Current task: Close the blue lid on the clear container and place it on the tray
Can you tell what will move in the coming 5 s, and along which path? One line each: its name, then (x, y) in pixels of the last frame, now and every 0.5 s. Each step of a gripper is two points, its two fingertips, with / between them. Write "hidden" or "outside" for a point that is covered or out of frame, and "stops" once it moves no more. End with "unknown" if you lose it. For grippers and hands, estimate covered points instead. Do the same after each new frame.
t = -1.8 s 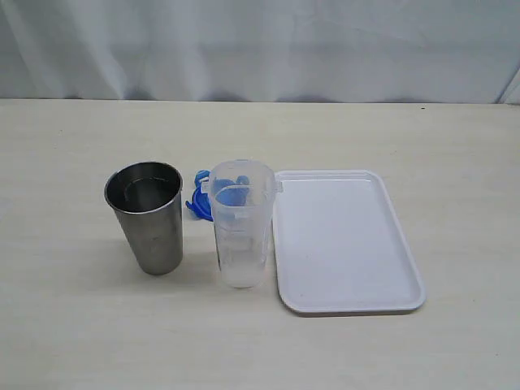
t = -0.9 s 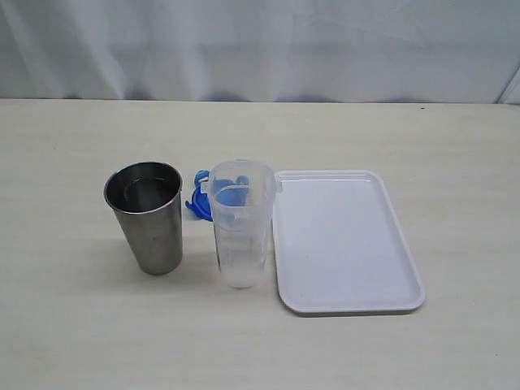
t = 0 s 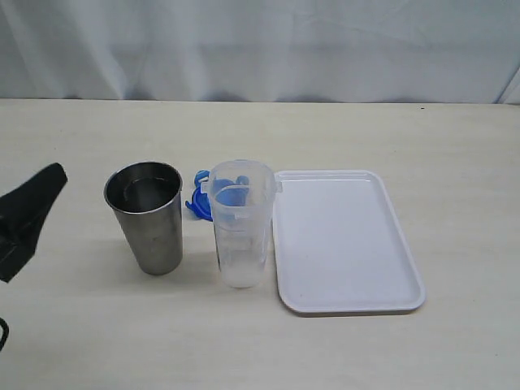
stainless steel cup: (146, 217) (146, 217) (146, 217) (146, 217) (146, 217) (146, 217) (146, 217) (148, 216) (149, 208) (151, 174) (162, 135)
robot's left gripper: outside/(59, 169) (29, 177)/(97, 213) (39, 185)/(105, 221) (64, 209)/(122, 244) (131, 201)/(170, 243) (148, 182)/(184, 225) (150, 178)/(186, 221) (153, 182)/(183, 217) (158, 183)/(185, 221) (159, 144)/(188, 180) (170, 102)/(198, 139)

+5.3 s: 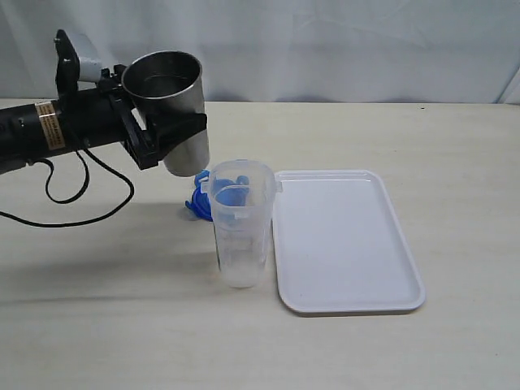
stainless steel cup: (168, 112) (182, 117) (196, 121) (204, 122) (204, 118) (204, 116) (205, 116) (207, 118) (211, 121) stops
robot's left gripper: (182, 83)/(207, 119) (213, 100)/(234, 146) (219, 99)/(236, 152) (221, 96)/(235, 154) (217, 92)/(231, 151) (217, 89)/(230, 150) (218, 88)/(229, 149) (223, 89)/(232, 151) stops

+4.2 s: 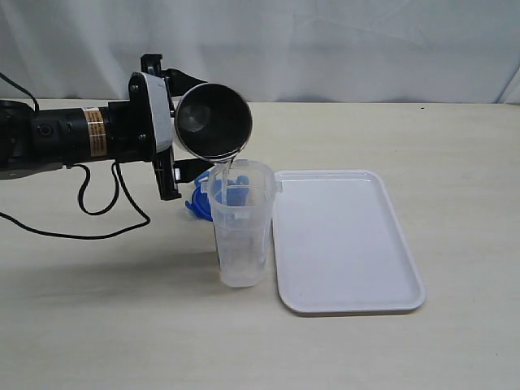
stainless steel cup: (213, 123) (213, 123) (213, 124) (213, 124) (186, 109) (159, 93) (148, 95) (137, 97) (132, 98) stops
robot's left gripper: (224, 91)/(231, 153) (224, 91)/(231, 152) (224, 91)/(230, 152) (224, 91)/(230, 152) (222, 92)/(233, 152) (157, 66)/(198, 86) (111, 64)/(151, 75) (118, 75)/(156, 86) (121, 76)/(158, 86) (129, 80)/(165, 90) (132, 80)/(167, 92)

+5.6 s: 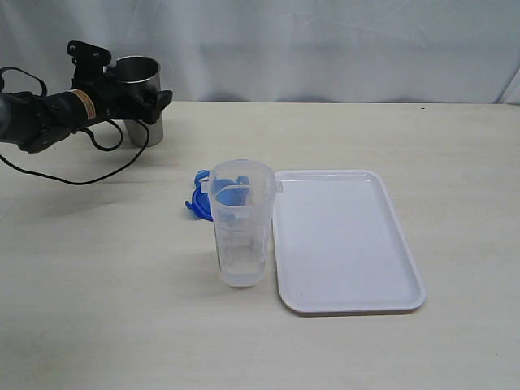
robot's left gripper: (131, 78)/(172, 94) (123, 98)/(162, 108) (115, 111)/(155, 122) (86, 113)/(131, 116) (74, 63)/(121, 77) (64, 16)/(114, 38) (74, 24)/(77, 25) outside outside (92, 121)/(117, 124) (166, 189)/(194, 186)

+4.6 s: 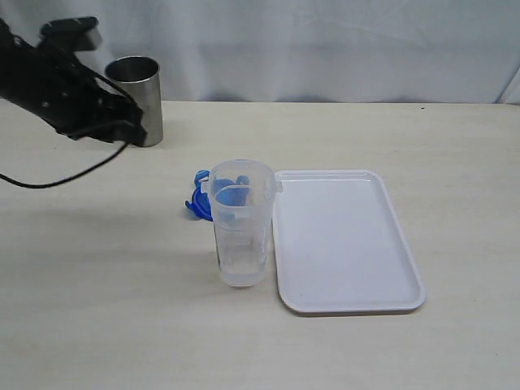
blue clip lid: (218, 197) (218, 197) (219, 198) (218, 213) (186, 180) (160, 104) (169, 71) (198, 84) (228, 98) (238, 104) (244, 107)
robot's left gripper: (120, 133)/(148, 138) (172, 198)/(200, 192) (186, 213)/(211, 206) (190, 216)/(191, 216) (158, 192)/(159, 192) (132, 84)/(133, 84) (152, 27)/(152, 28) (187, 19)/(187, 20) (202, 53)/(202, 54) (230, 84)/(230, 85) (234, 70)/(234, 71)

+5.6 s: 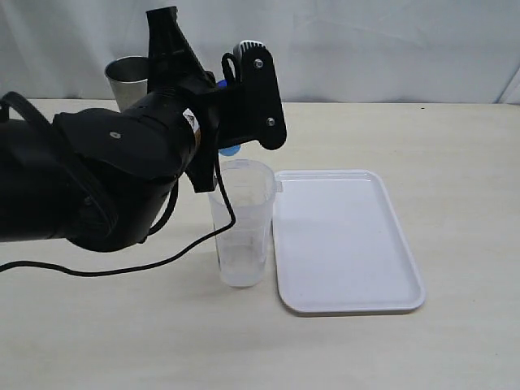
blue clip lid: (225, 115) (237, 122) (237, 121) (234, 117) (235, 119) (239, 125) (241, 126) (243, 128) (245, 142) (238, 158) (239, 156)
robot's left gripper: (209, 87)/(209, 88) (223, 91)/(223, 93) (232, 89)/(232, 91) (227, 84)/(227, 85) (214, 100)/(214, 101) (225, 95)/(225, 96) (226, 96)/(226, 97) (222, 97)/(222, 98) (231, 104)/(231, 106) (220, 128)/(220, 129) (222, 126)/(222, 127)

